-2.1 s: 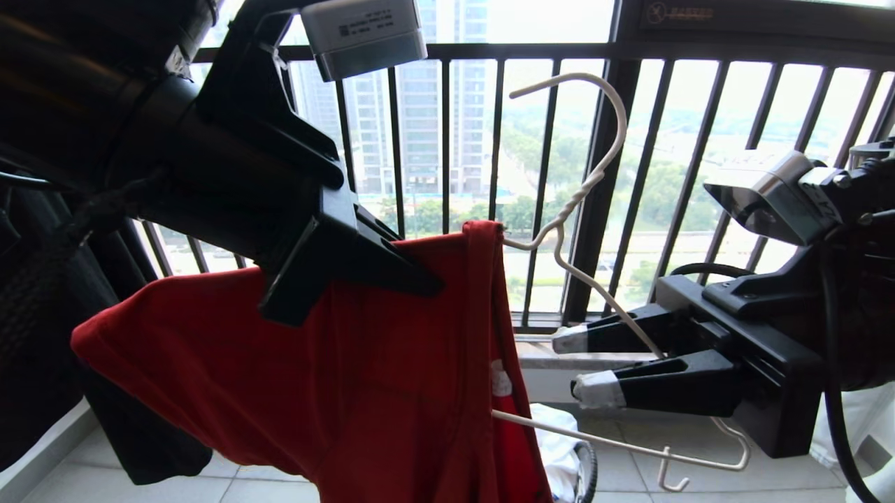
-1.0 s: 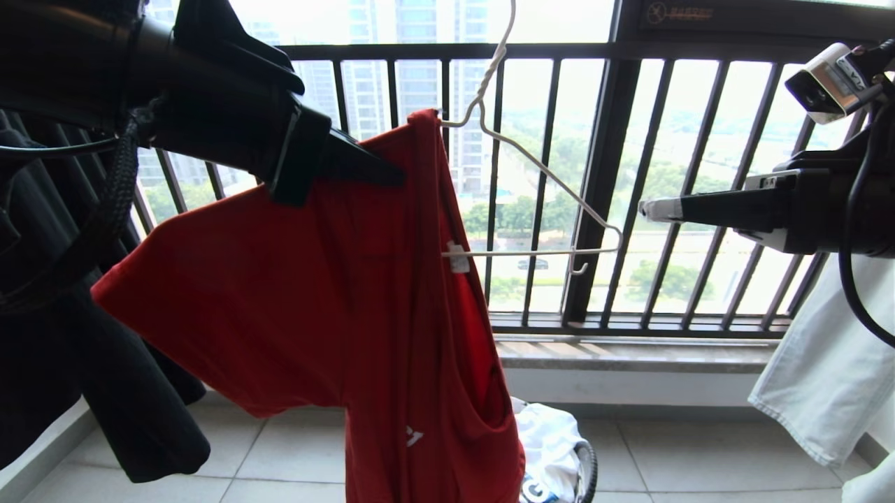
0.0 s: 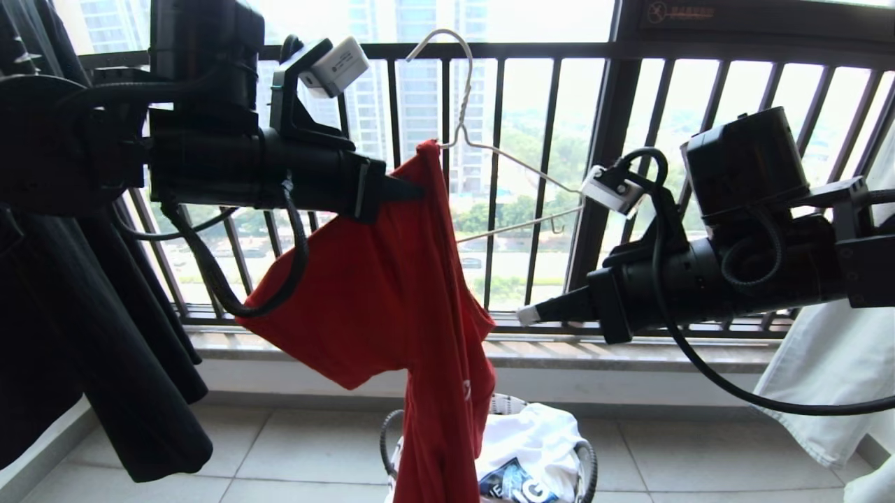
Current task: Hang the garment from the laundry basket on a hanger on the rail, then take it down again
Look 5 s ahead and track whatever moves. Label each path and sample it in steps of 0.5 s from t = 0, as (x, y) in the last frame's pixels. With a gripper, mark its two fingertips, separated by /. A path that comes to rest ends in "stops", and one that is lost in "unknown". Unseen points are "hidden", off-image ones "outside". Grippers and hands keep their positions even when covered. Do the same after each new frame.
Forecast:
red T-shirt: (403, 321) (384, 319) (381, 322) (382, 324) (380, 322) (379, 321) (379, 323) (396, 322) (420, 327) (430, 341) (447, 360)
white wire hanger: (468, 165) (460, 154) (463, 155) (465, 157) (465, 156) (464, 154) (461, 152) (461, 156) (475, 176) (491, 203) (516, 235)
robot's left gripper: (418, 184)/(423, 186) (403, 187)/(408, 188) (416, 190)/(420, 191) (416, 189)/(420, 190) (414, 186)/(418, 187) (412, 185)/(417, 185) (411, 184)/(416, 185) (411, 184)/(416, 185) (423, 201)/(428, 203) (431, 202)/(435, 203) (453, 228)/(457, 230)
robot's right gripper: (523, 320)/(524, 319) (532, 329)/(533, 329) (533, 327)/(535, 329) (502, 332)/(529, 355) (465, 343)/(506, 369) (474, 327)/(519, 358) (489, 338)/(510, 353) (532, 313)/(533, 314) (576, 270)/(576, 271) (607, 265)/(608, 265) (621, 253)/(622, 253)

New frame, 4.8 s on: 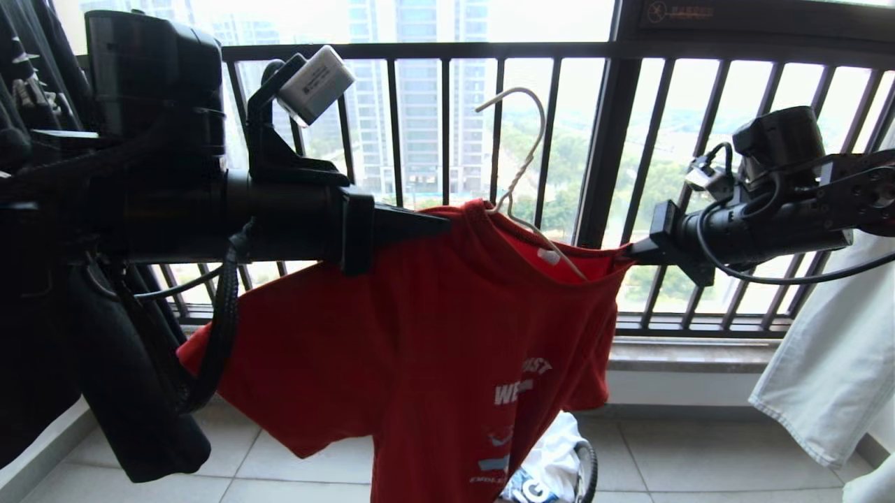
red T-shirt: (434, 358) (466, 363) (498, 350) (529, 336) (547, 333) (561, 315) (568, 311) (584, 288) (592, 282) (572, 313) (538, 348)
white wire hanger: (506, 232) (530, 240) (535, 233) (539, 224) (547, 228) (551, 207) (561, 183) (571, 168) (578, 160) (555, 242) (523, 318)
robot's left gripper: (444, 217)/(447, 218) (466, 234)/(469, 236) (481, 218)/(485, 219) (489, 220)/(492, 220) (500, 229)/(503, 230) (505, 217)/(509, 218) (515, 199)/(519, 200) (528, 191)/(533, 192) (540, 179)/(545, 181) (536, 166)/(541, 167) (530, 151)/(535, 152)
robot's right gripper: (617, 261)/(618, 262) (628, 240)/(629, 241) (625, 184)/(626, 186) (603, 174)/(604, 174) (652, 144)/(654, 144) (686, 104)/(688, 103) (645, 103)/(646, 102) (624, 73)/(626, 72) (617, 76)/(618, 76) (589, 88)/(636, 65) (573, 105)/(657, 62)

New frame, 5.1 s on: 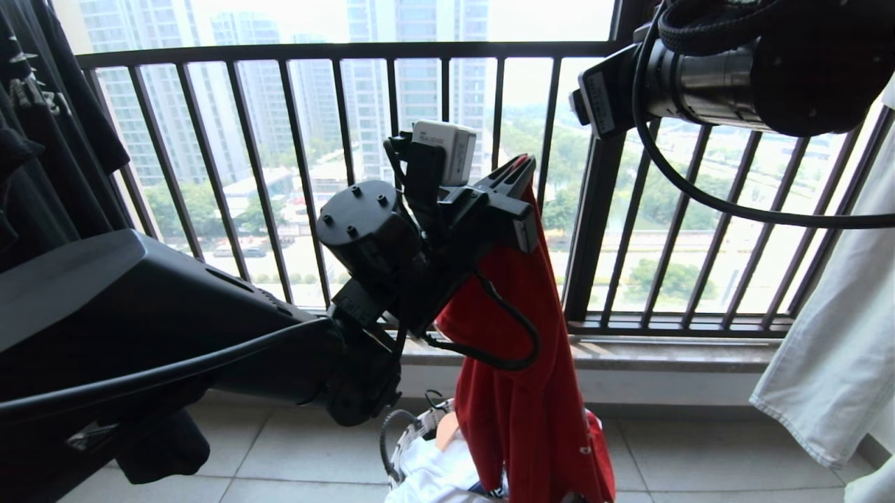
robot's left gripper: (530, 151)/(535, 153) (526, 154)/(531, 155) (523, 151)/(528, 152) (521, 146)/(526, 147) (520, 141)/(526, 142) (522, 133)/(528, 134) (527, 138)/(533, 138) (529, 137)/(535, 138) (534, 139)/(540, 140) (535, 139)/(541, 140) (548, 146)/(554, 147)
robot's right gripper: (574, 106)/(665, 62) (607, 147)/(680, 122) (677, 175)/(679, 174) (671, 230)/(673, 231) (634, 248)/(634, 248) (601, 278)/(601, 278) (567, 289)/(567, 289) (535, 298)/(536, 298) (508, 299)/(519, 298) (496, 305)/(511, 301) (483, 315)/(499, 309)

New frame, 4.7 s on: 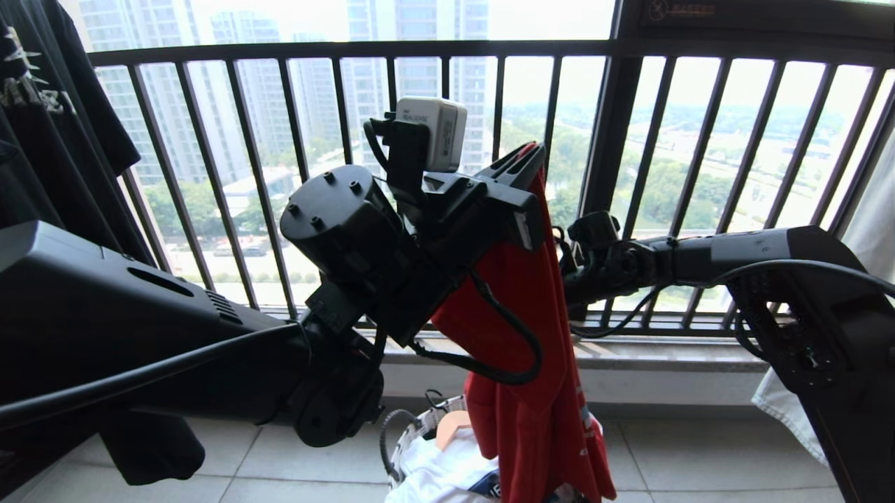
red T-shirt: (526, 347) (528, 347) (530, 347) (531, 348) (531, 348) (531, 348) (565, 352) (560, 350) (540, 345) (515, 339) (500, 342)
white wire hanger: (515, 327) (517, 327) (518, 328) (520, 328) (520, 328) (520, 327) (534, 321) (534, 307) (529, 286) (522, 263) (519, 237)
robot's left gripper: (538, 139)/(544, 140) (553, 147)/(560, 149) (551, 139)/(557, 140) (550, 139)/(557, 140) (550, 139)/(556, 140) (549, 138)/(556, 139) (550, 139)/(556, 140) (551, 143)/(557, 144) (535, 151)/(541, 152) (464, 135)/(469, 136) (452, 170)/(457, 172)
robot's right gripper: (489, 311)/(504, 306) (479, 318)/(496, 311) (475, 324)/(493, 317) (468, 332)/(487, 324) (472, 344)/(489, 336) (477, 340)/(486, 336) (484, 331)/(485, 330) (493, 308)/(495, 308) (498, 259)/(500, 259) (501, 217)/(503, 217) (518, 183)/(521, 183)

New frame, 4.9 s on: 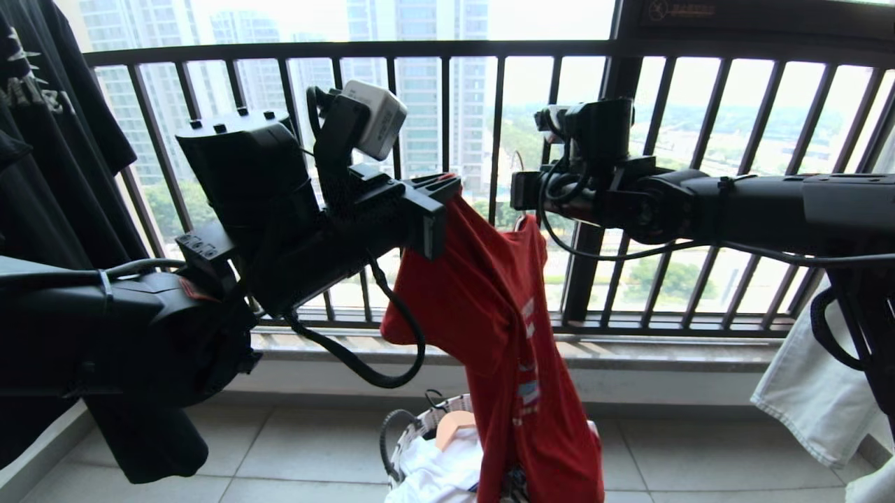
red T-shirt: (501, 341) (493, 349) (496, 352) (515, 352) (535, 353) (528, 355) (529, 356) (545, 356) (550, 356) (537, 354) (518, 351)
white wire hanger: (519, 240) (523, 217) (532, 196) (539, 188) (544, 190) (548, 190) (558, 189) (575, 185) (583, 177) (566, 181) (541, 189)
robot's left gripper: (453, 172)/(458, 173) (451, 183)/(455, 185) (446, 216)/(450, 219) (465, 223)/(490, 251) (433, 203)/(487, 259) (384, 225)/(417, 249) (353, 233)/(355, 234) (345, 224)/(348, 226) (368, 234)/(370, 235) (433, 264)/(436, 266) (446, 296)/(449, 298)
robot's right gripper: (517, 187)/(520, 187) (529, 167)/(533, 167) (541, 144)/(545, 144) (547, 135)/(550, 135) (549, 134)/(552, 134) (558, 137)/(562, 137) (566, 141)/(570, 141) (581, 126)/(584, 126) (584, 90)/(588, 90) (561, 91)/(565, 91) (558, 83)/(562, 84)

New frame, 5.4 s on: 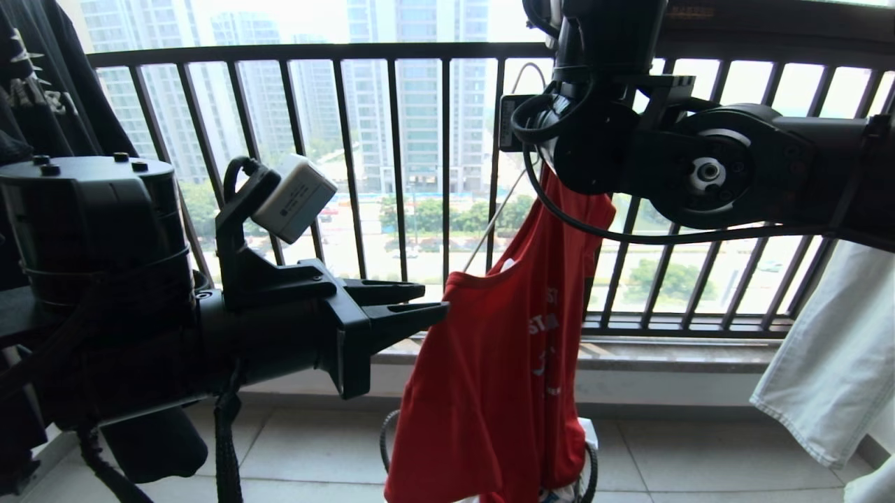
red T-shirt: (503, 349) (494, 357) (489, 361) (489, 361) (482, 358) (479, 360) (478, 358) (475, 359) (468, 359) stops
white wire hanger: (520, 196) (511, 199) (503, 200) (503, 200) (499, 197) (499, 197) (503, 197) (508, 198) (509, 200) (500, 194) (495, 190)
robot's left gripper: (424, 284)/(447, 301) (428, 275)/(478, 309) (423, 267)/(484, 303) (429, 275)/(480, 305) (448, 285)/(454, 288) (446, 282)/(451, 285) (445, 271)/(451, 274) (443, 269)/(449, 272) (440, 268)/(445, 271) (436, 265)/(442, 268) (430, 258)/(435, 261)
robot's right gripper: (538, 115)/(542, 115) (523, 119)/(528, 119) (516, 116)/(520, 115) (514, 115)/(519, 114) (514, 114)/(518, 114) (511, 115)/(516, 115) (490, 118)/(536, 115) (476, 121)/(550, 116) (478, 120)/(555, 115) (516, 117)/(519, 117) (517, 114)/(521, 113)

